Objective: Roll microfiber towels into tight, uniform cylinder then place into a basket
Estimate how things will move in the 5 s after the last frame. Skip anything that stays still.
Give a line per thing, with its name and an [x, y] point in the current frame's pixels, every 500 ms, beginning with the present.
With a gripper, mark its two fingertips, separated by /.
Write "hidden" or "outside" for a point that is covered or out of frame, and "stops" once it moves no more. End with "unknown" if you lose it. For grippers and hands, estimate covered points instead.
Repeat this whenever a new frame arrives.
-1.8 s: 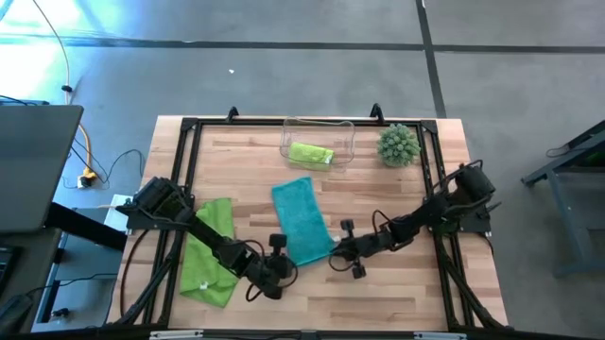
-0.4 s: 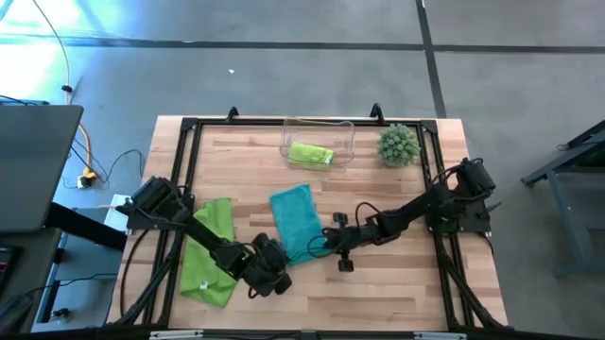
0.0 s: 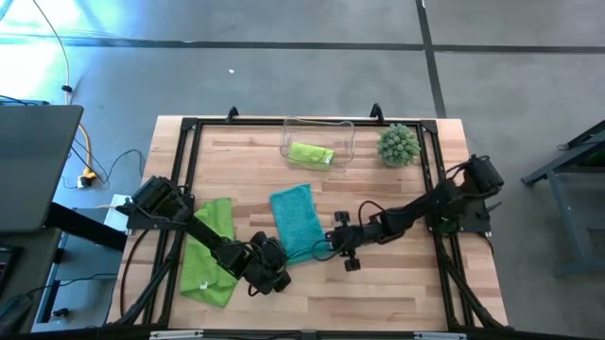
teal microfiber towel: [299, 224] [299, 224] [299, 224] [297, 225] [297, 225] [298, 225] [299, 226] [301, 233] stops
robot's left gripper: [288, 257]/[288, 258] [288, 257]/[288, 258] [287, 258]/[289, 260] [287, 267]/[288, 278] [292, 262]/[291, 272] [292, 259]/[292, 269] [289, 255]/[290, 264] [289, 270]/[289, 270] [290, 278]/[290, 278] [285, 268]/[285, 269] [285, 266]/[286, 266]
robot's right gripper: [327, 249]/[326, 242] [325, 258]/[323, 249] [323, 256]/[322, 247] [324, 257]/[323, 248] [323, 257]/[322, 248] [324, 259]/[323, 250] [324, 259]/[323, 251] [326, 264]/[326, 264] [327, 267]/[327, 267] [327, 268]/[327, 267] [340, 268]/[337, 261]

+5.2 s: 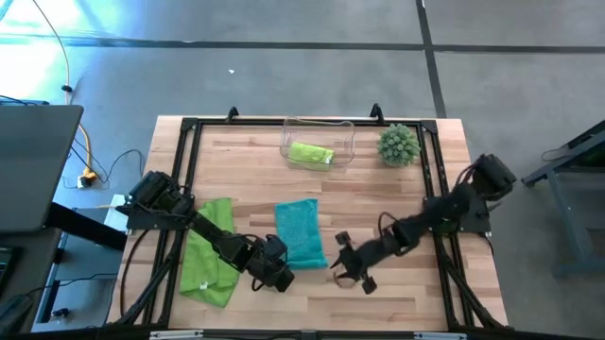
teal microfiber towel: [301, 234] [301, 234] [302, 234] [305, 235] [308, 235] [309, 234] [309, 233] [310, 233] [314, 233] stops
robot's left gripper: [286, 264]/[286, 265] [286, 264]/[287, 265] [286, 264]/[287, 265] [286, 265]/[287, 266] [287, 262]/[289, 268] [289, 271]/[286, 280] [292, 262]/[289, 271] [296, 255]/[293, 264] [296, 258]/[294, 267] stops
robot's right gripper: [334, 276]/[330, 268] [321, 269]/[318, 260] [320, 270]/[316, 260] [316, 263]/[316, 262] [322, 267]/[322, 267] [321, 265]/[321, 264] [322, 264]/[322, 264] [322, 266]/[322, 265] [340, 272]/[341, 266] [342, 273]/[341, 265] [335, 269]/[334, 258]

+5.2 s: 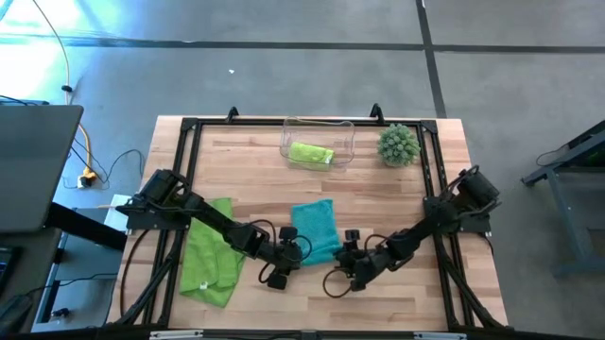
teal microfiber towel: [317, 232] [317, 232] [317, 232] [318, 234] [318, 236] [318, 238] [312, 245] stops
robot's left gripper: [300, 260]/[298, 269] [300, 260]/[298, 269] [300, 260]/[298, 269] [298, 255]/[297, 264] [302, 261]/[300, 271] [304, 260]/[303, 274] [305, 269]/[305, 270] [299, 279]/[299, 281] [297, 275]/[298, 276] stops
robot's right gripper: [334, 266]/[333, 255] [334, 264]/[333, 253] [337, 259]/[338, 248] [340, 256]/[340, 255] [336, 261]/[336, 261] [334, 263]/[334, 263] [334, 268]/[335, 267] [336, 274]/[336, 273] [346, 287]/[343, 279] [331, 289]/[328, 278] [328, 283]/[325, 271]

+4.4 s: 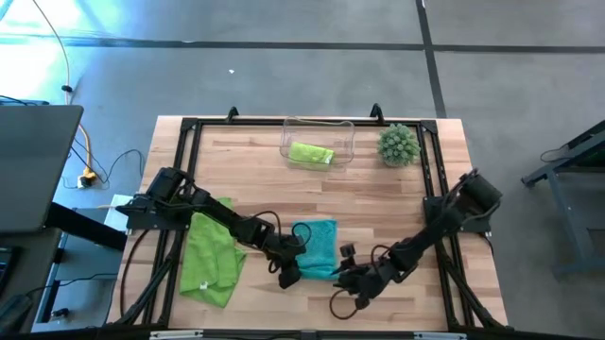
robot's left gripper: [298, 274]/[298, 275] [298, 273]/[299, 274] [298, 276]/[298, 277] [298, 275]/[298, 277] [297, 275]/[298, 280] [294, 278]/[291, 286] [299, 273]/[297, 281] [303, 261]/[301, 271] stops
robot's right gripper: [333, 286]/[330, 276] [328, 285]/[325, 273] [326, 281]/[324, 271] [327, 272]/[326, 263] [330, 266]/[330, 266] [329, 272]/[329, 271] [327, 266]/[327, 266] [326, 263]/[326, 263] [326, 265]/[327, 263] [339, 258]/[338, 251] [334, 266]/[331, 257]

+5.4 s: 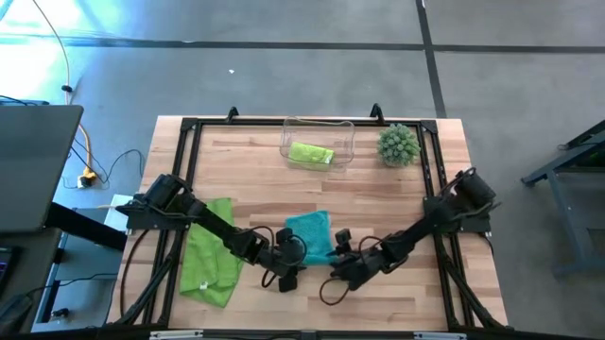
robot's left gripper: [302, 259]/[303, 270] [302, 260]/[303, 270] [302, 268]/[303, 279] [305, 272]/[303, 284] [304, 264]/[304, 275] [303, 264]/[303, 275] [304, 263]/[304, 274] [304, 262]/[305, 273] [304, 261]/[306, 272] [305, 263]/[305, 274] [306, 265]/[305, 277]
robot's right gripper: [328, 263]/[326, 254] [327, 263]/[327, 263] [331, 264]/[332, 263] [333, 263]/[333, 263] [333, 265]/[333, 263] [345, 258]/[346, 252] [332, 252]/[330, 242] [334, 262]/[330, 251] [333, 268]/[329, 258] [330, 261]/[328, 252] [330, 264]/[330, 263]

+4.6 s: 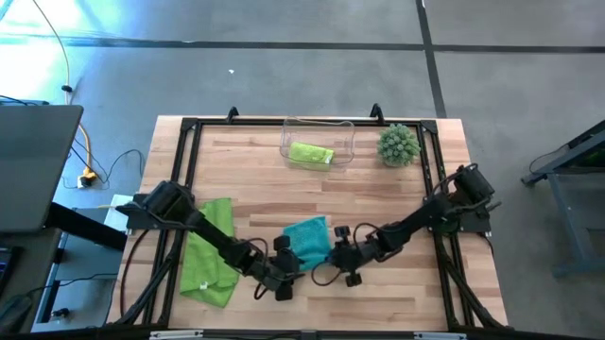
robot's right gripper: [330, 261]/[328, 254] [330, 265]/[330, 265] [331, 264]/[331, 264] [332, 268]/[332, 261] [341, 267]/[337, 255] [336, 274]/[333, 262] [331, 264]/[329, 252] [330, 256]/[330, 255] stops

